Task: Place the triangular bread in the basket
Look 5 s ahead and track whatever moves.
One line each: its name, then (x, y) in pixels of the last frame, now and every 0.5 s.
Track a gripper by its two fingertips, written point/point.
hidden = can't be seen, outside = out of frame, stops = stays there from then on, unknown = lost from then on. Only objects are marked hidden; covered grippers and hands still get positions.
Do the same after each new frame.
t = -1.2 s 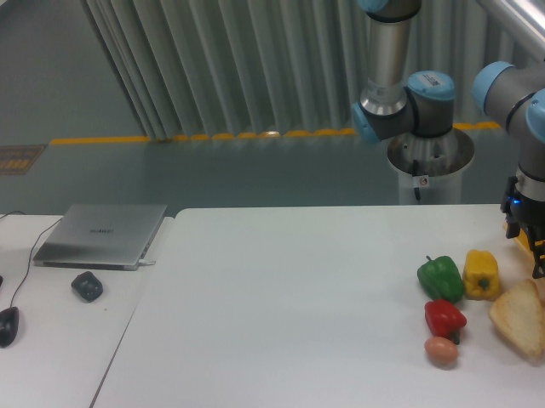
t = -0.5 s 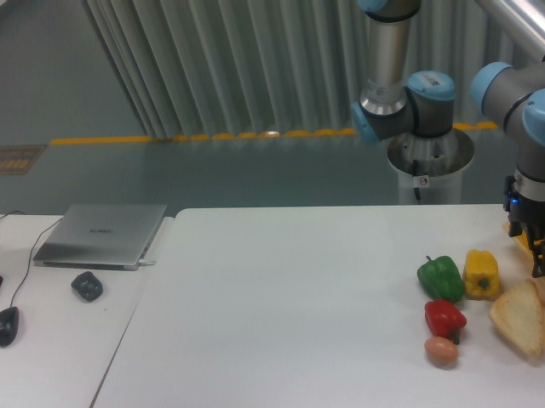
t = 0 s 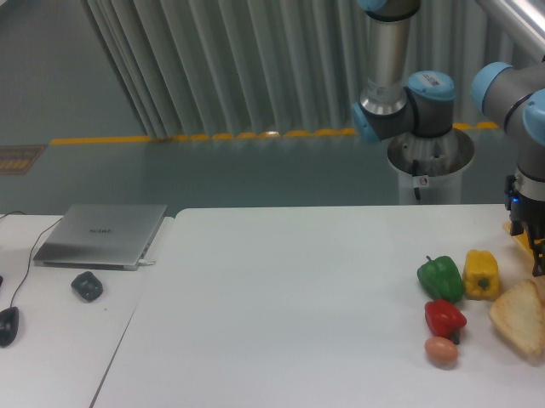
triangular bread slice: (520, 320) (520, 320) (520, 320) (520, 320) (520, 320) (520, 320) (521, 320) (524, 321) (525, 317) (530, 296) (539, 272)
gripper: (537, 270)/(515, 234) outside/(509, 254) (543, 309)/(505, 277) (524, 315)/(482, 287) (527, 321)/(484, 294) (524, 323)/(480, 297) (520, 324)/(486, 304) (509, 320)/(498, 313) (507, 316)/(501, 313) (497, 290)/(491, 287) (540, 248)/(534, 245)

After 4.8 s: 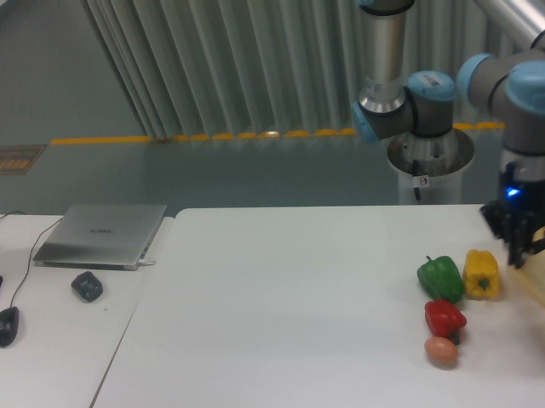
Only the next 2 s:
gripper: (512, 264)/(506, 261) outside outside outside outside/(519, 241)

